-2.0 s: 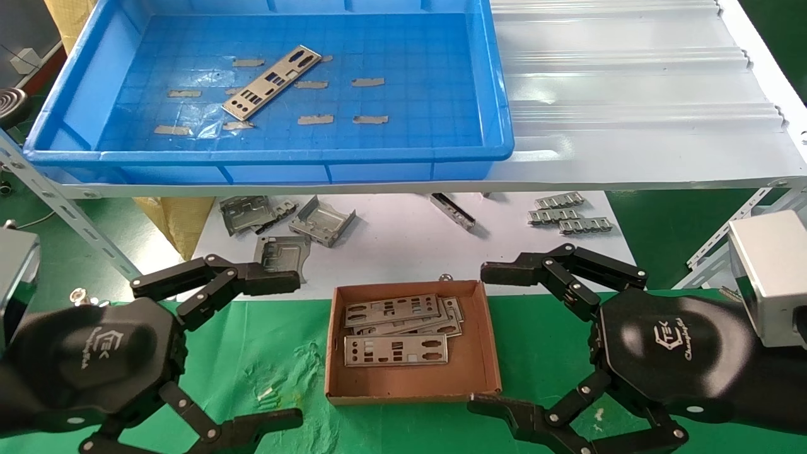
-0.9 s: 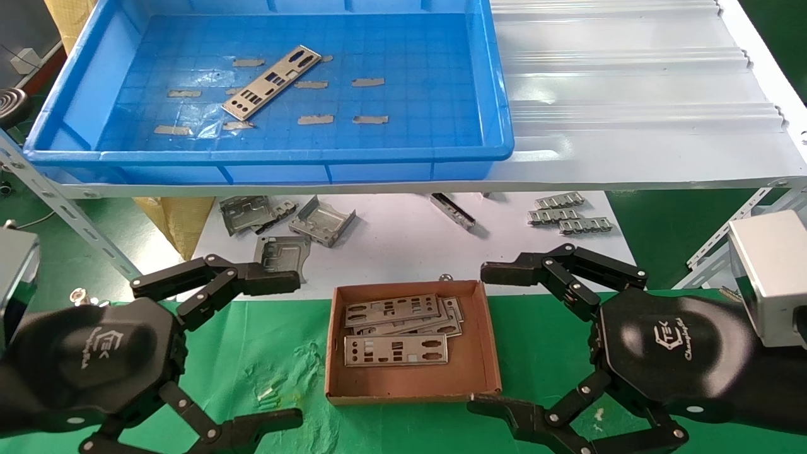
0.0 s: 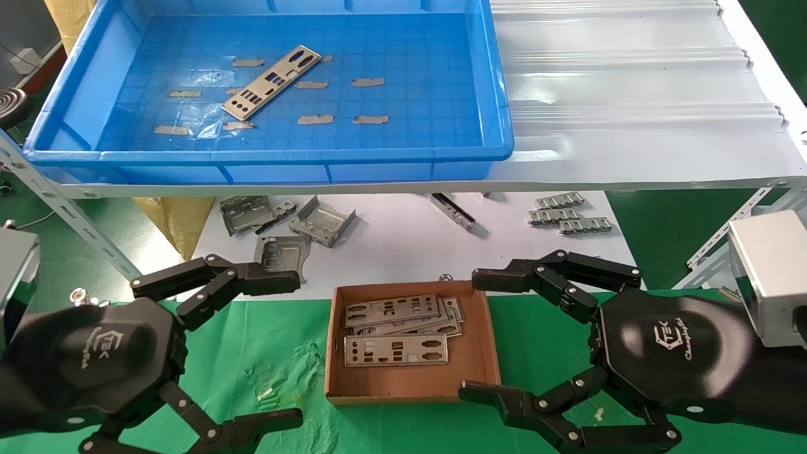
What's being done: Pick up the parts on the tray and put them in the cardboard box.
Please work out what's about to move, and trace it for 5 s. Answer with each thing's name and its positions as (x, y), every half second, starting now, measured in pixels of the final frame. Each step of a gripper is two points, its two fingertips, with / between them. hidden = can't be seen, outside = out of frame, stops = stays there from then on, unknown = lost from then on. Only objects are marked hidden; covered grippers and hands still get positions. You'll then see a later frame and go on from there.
robot's left gripper: (284, 398)/(285, 288) (284, 398)/(285, 288) (284, 398)/(285, 288) (284, 398)/(285, 288) (296, 321)/(287, 229) (298, 123)/(269, 74) (300, 83)/(265, 47) (298, 72)/(259, 39) (303, 74)/(263, 44) (304, 79)/(268, 52) (302, 78)/(280, 62)
robot's right gripper: (470, 398)/(476, 279) (457, 369)/(462, 298) (453, 342)/(454, 319) (452, 334)/(453, 327) (452, 334)/(453, 327) (452, 334)/(453, 327) (452, 334)/(453, 327) (452, 334)/(453, 327) (453, 347)/(455, 315) (460, 378)/(466, 291) (472, 402)/(478, 277)

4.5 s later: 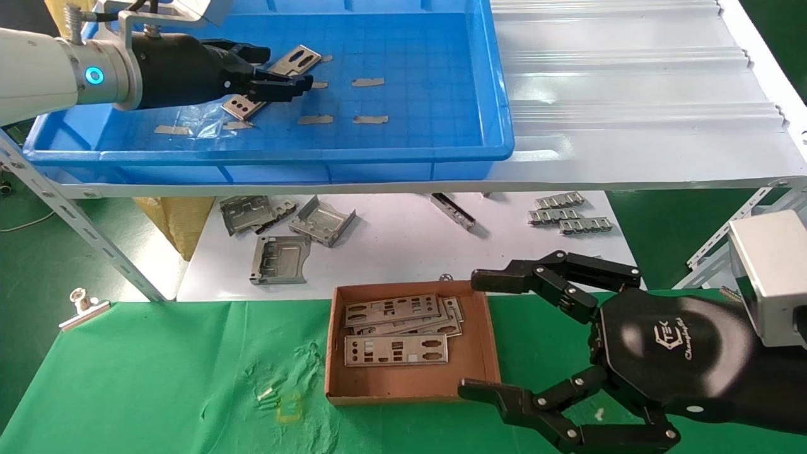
metal I/O shield plate: (271, 83) (274, 76) (277, 69) (305, 110) (340, 163) (375, 216) (393, 290) (389, 297) (391, 308) stops
robot's left gripper: (304, 79)/(268, 52) (302, 78)/(280, 62) (302, 56)/(287, 45) (305, 18)/(290, 5) (359, 85)/(350, 64) (394, 200)/(392, 175) (415, 290)/(412, 269) (413, 294)/(408, 276) (421, 301)/(414, 276) (432, 320)/(423, 276) (436, 335)/(426, 276)
robot's right gripper: (460, 378)/(466, 291) (472, 402)/(478, 277) stops

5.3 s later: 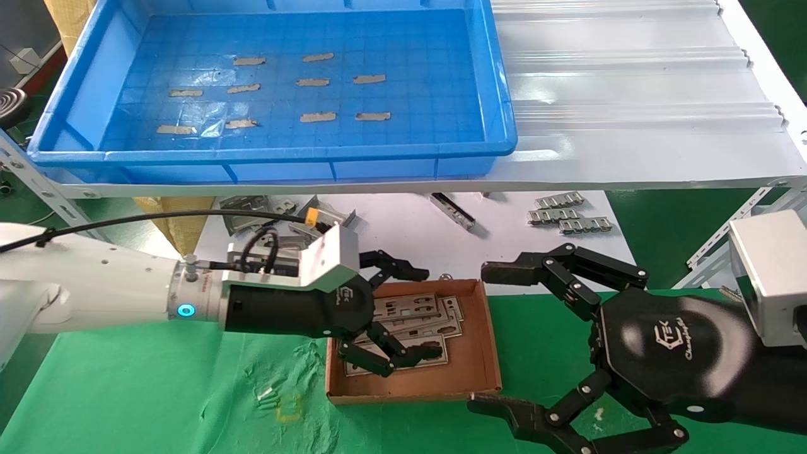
robot's left gripper: (430, 326)/(418, 268) (402, 311)/(388, 250) (361, 312)/(347, 243) (313, 348)/(305, 259) (281, 409)/(283, 294) (282, 404)/(284, 291) (284, 400)/(285, 288) stops

